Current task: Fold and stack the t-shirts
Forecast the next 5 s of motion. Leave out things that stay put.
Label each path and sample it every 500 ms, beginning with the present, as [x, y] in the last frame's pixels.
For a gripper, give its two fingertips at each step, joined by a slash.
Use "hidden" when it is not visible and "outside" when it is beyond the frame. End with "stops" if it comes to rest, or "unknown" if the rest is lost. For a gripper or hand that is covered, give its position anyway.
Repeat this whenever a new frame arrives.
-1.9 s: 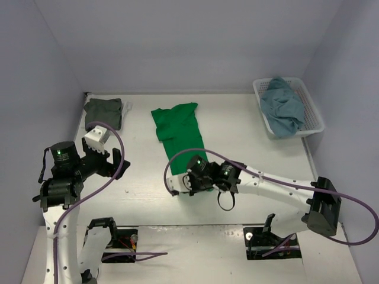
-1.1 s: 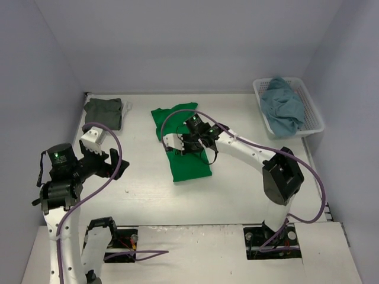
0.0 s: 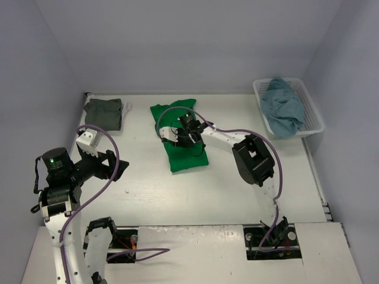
green t-shirt: [179, 134] [179, 134] [179, 134] [179, 134] [179, 134] [179, 134] [179, 134] [179, 134] [178, 129] [181, 135] [187, 147]
robot's right gripper: [183, 142]/[183, 137] [186, 133]/[188, 126] [190, 130]/[192, 124] [194, 115]/[198, 109] [203, 168]/[205, 155] [195, 173]/[196, 159] [192, 176]/[193, 162] [188, 170]/[189, 157] [186, 160]/[187, 152] [191, 163]/[191, 162] [203, 176]/[203, 175]

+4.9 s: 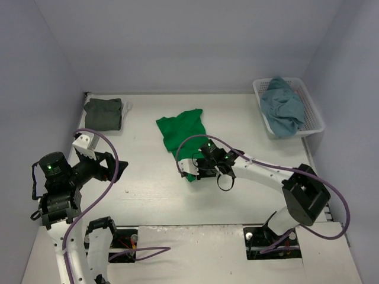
green t-shirt: [187, 143] [190, 159] [187, 160] [185, 161] [184, 161] [184, 162] [184, 163] [185, 163] [184, 162] [185, 159] [182, 156]
robot's left gripper: [108, 156]/[125, 162] [107, 156]/[124, 161] [110, 154]/[126, 159] [145, 138]/[155, 142] [162, 136]/[163, 136] [168, 140]/[169, 140] [183, 147]/[183, 147] [176, 164]/[176, 164] [172, 162]/[172, 162] [168, 161]/[168, 161] [164, 160]/[164, 160]
robot's right gripper: [201, 172]/[201, 172] [205, 181]/[204, 180] [200, 176]/[200, 176] [194, 165]/[194, 165] [191, 157]/[191, 156] [185, 159]/[185, 159] [187, 167]/[187, 167] [187, 163]/[187, 163] [181, 153]/[181, 153] [179, 146]/[179, 146] [176, 144]/[176, 144]

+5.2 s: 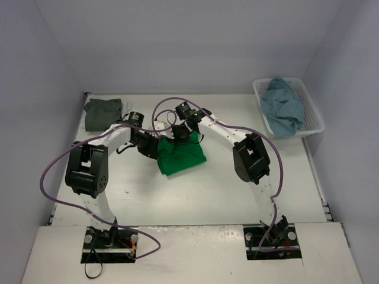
green t-shirt: [181, 154] [177, 152] [175, 149] [176, 147] [176, 147] [175, 146] stops
robot's left gripper: [158, 159]/[158, 159] [153, 153]/[153, 153] [151, 150]/[151, 150] [157, 147]/[157, 147] [167, 143]/[167, 143] [166, 142]/[166, 142] [167, 139]/[167, 139] [164, 126]/[164, 126] [151, 127]/[151, 127] [153, 146]/[160, 146] [146, 149]/[156, 148]
robot's right gripper: [174, 143]/[174, 142] [168, 142]/[167, 132] [164, 134]/[164, 129] [183, 117]/[183, 116] [196, 136]/[196, 136] [208, 127]/[208, 127] [211, 115]/[211, 115] [192, 124]/[192, 124] [179, 139]/[179, 139] stops

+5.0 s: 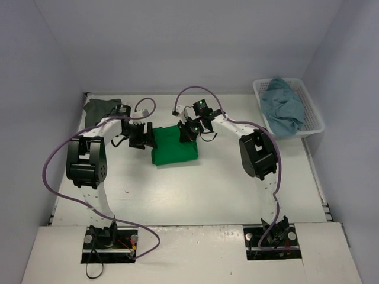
green t-shirt: [175, 144] [175, 144] [176, 145] [185, 147] [187, 148] [178, 142] [159, 128] [143, 124] [129, 119] [119, 113] [109, 110]
robot's left gripper: [146, 149]/[156, 148] [152, 150]/[160, 148] [161, 148]/[169, 144] [173, 152]/[175, 151] [175, 154]/[176, 154] [160, 144]/[160, 144] [145, 129]/[145, 129] [131, 117]/[131, 117] [121, 116]/[121, 116] [106, 107]/[106, 107] [94, 103]/[95, 103]
robot's right gripper: [180, 141]/[180, 141] [180, 142]/[180, 142] [180, 142]/[180, 142] [180, 142]/[180, 142] [180, 142]/[180, 142] [186, 138]/[186, 138] stops

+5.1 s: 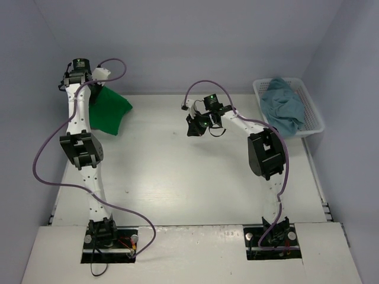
robot's left gripper: [90, 104]/[91, 105] [85, 113]/[85, 114] [75, 109]/[86, 113] [78, 107]/[90, 111] [84, 97]/[98, 100] [96, 110]/[107, 112] [97, 112]/[109, 114] [93, 98]/[106, 100] [96, 101]/[110, 103] [107, 136]/[120, 139] [111, 157]/[124, 161]
robot's right gripper: [187, 136]/[187, 136] [187, 137]/[187, 137] [187, 138]/[187, 138] [187, 138]/[187, 138] [187, 139]/[187, 139] [187, 139]/[187, 139] [187, 140]/[187, 140] [189, 138]/[189, 138] [224, 114]/[225, 114] [253, 132]/[254, 131] [264, 144]/[277, 141]

